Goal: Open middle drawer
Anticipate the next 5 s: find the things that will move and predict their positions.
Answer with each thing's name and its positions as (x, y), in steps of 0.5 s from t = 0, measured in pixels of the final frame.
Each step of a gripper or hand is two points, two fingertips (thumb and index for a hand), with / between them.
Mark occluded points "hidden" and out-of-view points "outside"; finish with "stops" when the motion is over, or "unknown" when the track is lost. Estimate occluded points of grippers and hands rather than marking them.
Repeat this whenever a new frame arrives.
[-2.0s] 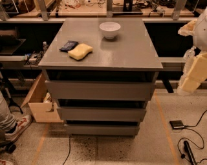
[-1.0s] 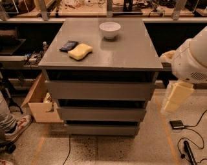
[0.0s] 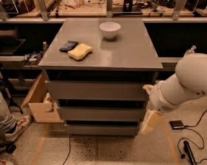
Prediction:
robot gripper: (144, 87)/(144, 132) (143, 89)/(143, 134) (144, 95)/(141, 138) (138, 101)/(137, 141) (132, 106)/(132, 143) (129, 109)/(128, 144) (129, 111)/(127, 144) (126, 110)/(126, 143) (123, 110)/(125, 141) (119, 108)/(122, 139) (116, 105)/(119, 135)

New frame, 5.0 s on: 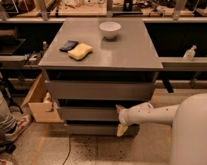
gray drawer: (102, 110) (102, 110) (102, 110) (102, 110) (101, 110) (101, 111) (101, 112) (101, 114) stops
robot gripper: (116, 105)/(119, 135) (114, 104)/(117, 133) (112, 104)/(114, 129) (111, 104)/(112, 124) (110, 106)/(110, 122) (110, 107)/(110, 121) (110, 109)/(109, 121) (112, 112)/(111, 124) (113, 113)/(112, 124) (117, 117)/(116, 125) (121, 120)/(120, 125)

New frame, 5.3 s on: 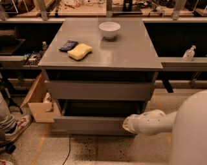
robot gripper: (124, 122)/(123, 126) (124, 129)/(124, 132) (124, 129)/(124, 132) (124, 119)/(123, 137) (124, 108)/(122, 142) (122, 107)/(121, 140) (122, 108)/(121, 136) (122, 110)/(121, 134) (123, 114)/(121, 132) (123, 118)/(122, 131) (123, 121)/(122, 132)

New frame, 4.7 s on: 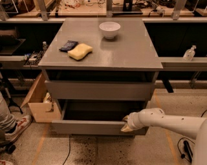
gray drawer: (101, 118) (100, 119) (100, 120) (101, 120) (100, 121) (100, 123) stops
robot gripper: (123, 119)/(122, 130) (124, 122)/(122, 133) (124, 125)/(123, 135) (124, 124)/(123, 135) (125, 126)/(124, 137) (127, 130)/(125, 141) (128, 131)/(126, 142) (128, 132)/(126, 144) (129, 132)/(126, 144) (129, 131)/(126, 145) (131, 126)/(127, 148)
human hand: outside outside outside outside (0, 93)/(2, 92) (1, 96)/(3, 95) (3, 100)/(6, 98) (3, 108)/(8, 104) (4, 109)/(8, 105) (4, 106)/(7, 102) (4, 103)/(7, 99)

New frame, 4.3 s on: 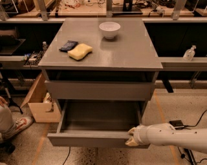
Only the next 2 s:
robot gripper: (128, 132)/(126, 143) (130, 128)/(127, 147) (133, 123)/(127, 151) (134, 119)/(127, 152) (134, 117)/(126, 149)
human hand: (4, 107)/(7, 103) (4, 104)/(7, 100) (4, 101)/(7, 97) (3, 98)/(7, 94) (3, 95)/(7, 91)

